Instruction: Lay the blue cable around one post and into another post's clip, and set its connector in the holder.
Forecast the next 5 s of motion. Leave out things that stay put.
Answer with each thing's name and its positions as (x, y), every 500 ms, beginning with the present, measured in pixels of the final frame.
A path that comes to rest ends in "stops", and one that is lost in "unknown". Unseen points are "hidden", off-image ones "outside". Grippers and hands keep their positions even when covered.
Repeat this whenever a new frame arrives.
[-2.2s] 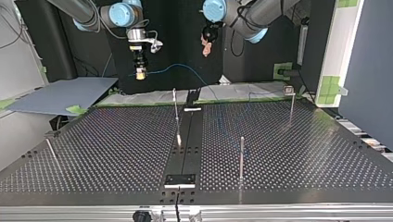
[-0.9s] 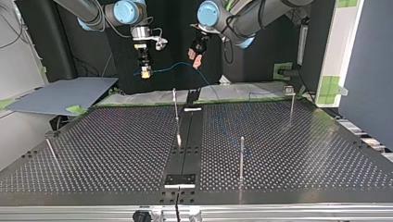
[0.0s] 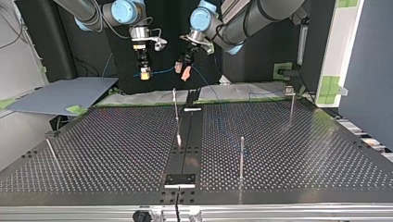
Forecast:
blue cable: (220, 110) (220, 110) (226, 108) (225, 109) (225, 110) (223, 110) (221, 110) (218, 111) (215, 112) (212, 116) (210, 119)
robot's left gripper: (183, 70) (182, 75) (181, 77) (181, 78) (187, 82) (189, 87) (191, 93) (190, 93) (189, 96) (189, 101) (190, 103)
robot's right gripper: (147, 75) (145, 74) (136, 76) (134, 79) (132, 85) (126, 90) (121, 88) (117, 88) stops

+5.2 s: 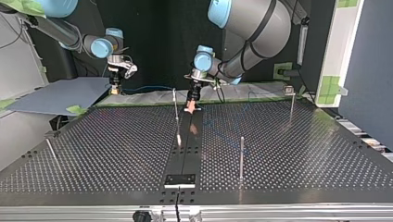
robot's left gripper: (191, 105) (191, 106) (192, 104) (192, 100) (190, 92) (184, 89) (176, 90) (173, 88) (171, 86) (175, 81) (175, 81)
robot's right gripper: (117, 89) (112, 98) (114, 97) stops

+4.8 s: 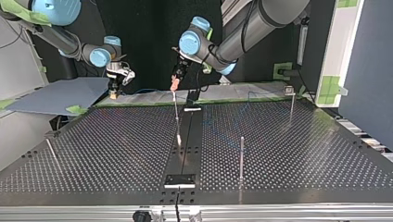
robot's left gripper: (176, 81) (176, 81) (180, 78) (182, 77) (182, 77) (182, 77) (190, 77) (202, 86) (216, 98) (217, 103) (226, 109)

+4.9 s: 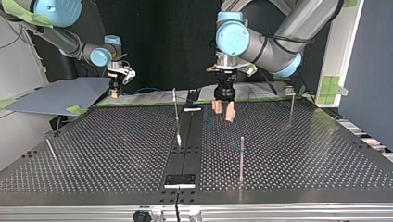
blue cable: (206, 120) (206, 120) (206, 120) (206, 120) (206, 120) (205, 120) (204, 120) (204, 120) (202, 120) (201, 119) (198, 118)
robot's left gripper: (223, 108) (236, 118) (237, 130) (253, 143) stops
robot's right gripper: (117, 93) (117, 93) (118, 94) (120, 94) (121, 93) (117, 93) (110, 96) (107, 96) (96, 110) (83, 115) (68, 123)

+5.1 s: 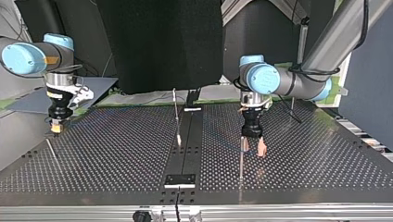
robot's right gripper: (63, 125) (56, 120) (49, 118) (53, 122) (51, 124) (38, 122) (44, 124) (47, 129) (50, 128) (54, 127) (53, 129)

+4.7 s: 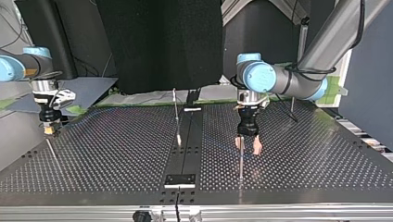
robot's left gripper: (247, 143) (247, 143) (247, 143) (247, 142) (247, 142) (247, 143) (245, 141) (246, 137) (246, 126) (251, 119) (267, 113)

